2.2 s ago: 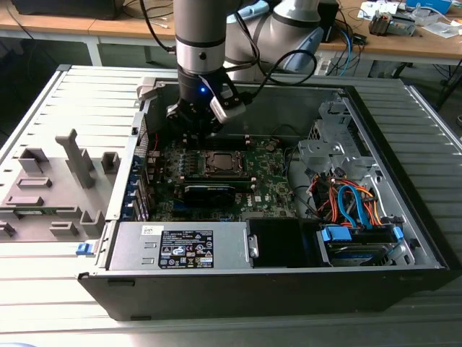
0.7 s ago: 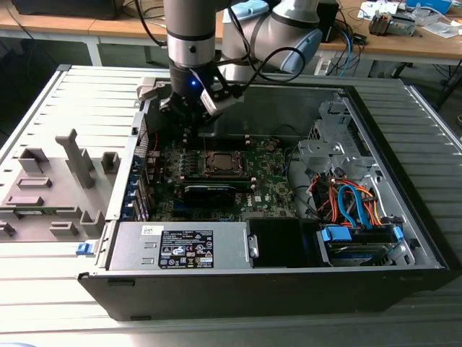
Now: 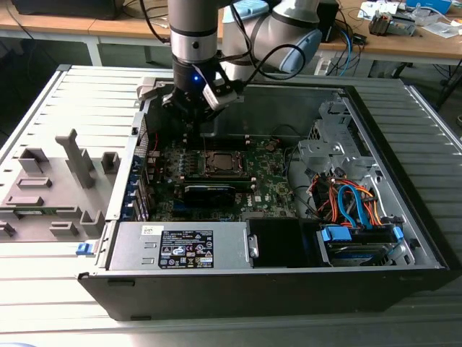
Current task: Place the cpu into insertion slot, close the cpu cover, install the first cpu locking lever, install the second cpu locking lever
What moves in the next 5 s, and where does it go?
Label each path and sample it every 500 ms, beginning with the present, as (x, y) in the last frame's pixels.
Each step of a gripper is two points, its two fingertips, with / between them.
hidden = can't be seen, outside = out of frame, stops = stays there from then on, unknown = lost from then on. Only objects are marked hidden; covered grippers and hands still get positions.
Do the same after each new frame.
first metal CPU locking lever: (204, 143) (205, 143) (208, 143) (215, 144) (219, 144) stops
gripper: (196, 136)/(196, 136) (199, 135)/(198, 135) (202, 135)/(202, 135) (205, 136)/(204, 136) (205, 136)/(204, 136) (205, 137)/(204, 137) (206, 138)/(206, 138) (206, 139)/(206, 139) (207, 142)/(206, 142) stops

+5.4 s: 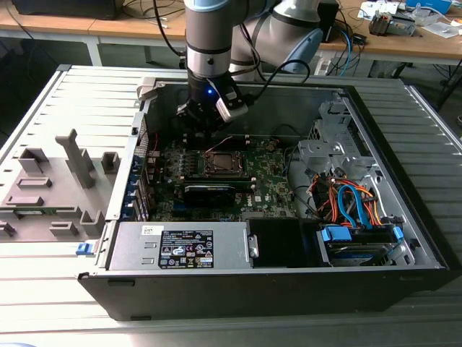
gripper: (207, 144)/(207, 144) (207, 145)/(207, 145) (207, 146)/(207, 146) (207, 147)/(207, 147) (208, 148)/(208, 148) (208, 149)/(208, 149) (210, 149)/(210, 149) (212, 150)/(212, 150) (214, 150)/(214, 150) stops

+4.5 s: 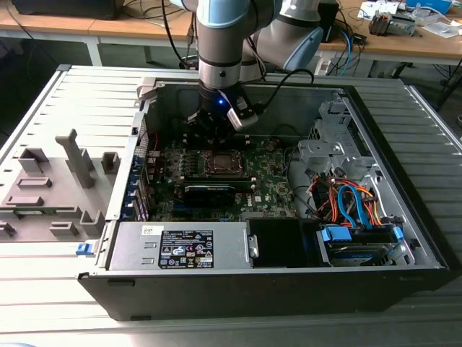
gripper: (216, 151)/(215, 151) (217, 151)/(217, 151) (219, 151)/(219, 151) (221, 151)/(221, 151) (224, 151)/(223, 151) (225, 151)/(225, 151) (226, 148)/(226, 148) (226, 147)/(226, 147) (225, 148)/(225, 148) stops

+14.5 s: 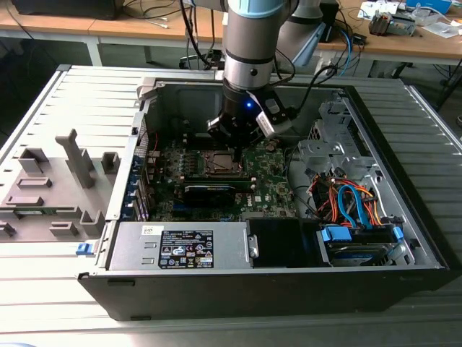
gripper: (237, 160)/(236, 160) (237, 164)/(237, 164) (237, 169)/(237, 170) (237, 172)/(237, 172) (237, 174)/(236, 174) (236, 175)/(236, 175) (233, 175)/(233, 175) (221, 176)/(221, 176) (215, 176)/(215, 176) (210, 175)/(210, 176) (209, 178)/(208, 178)

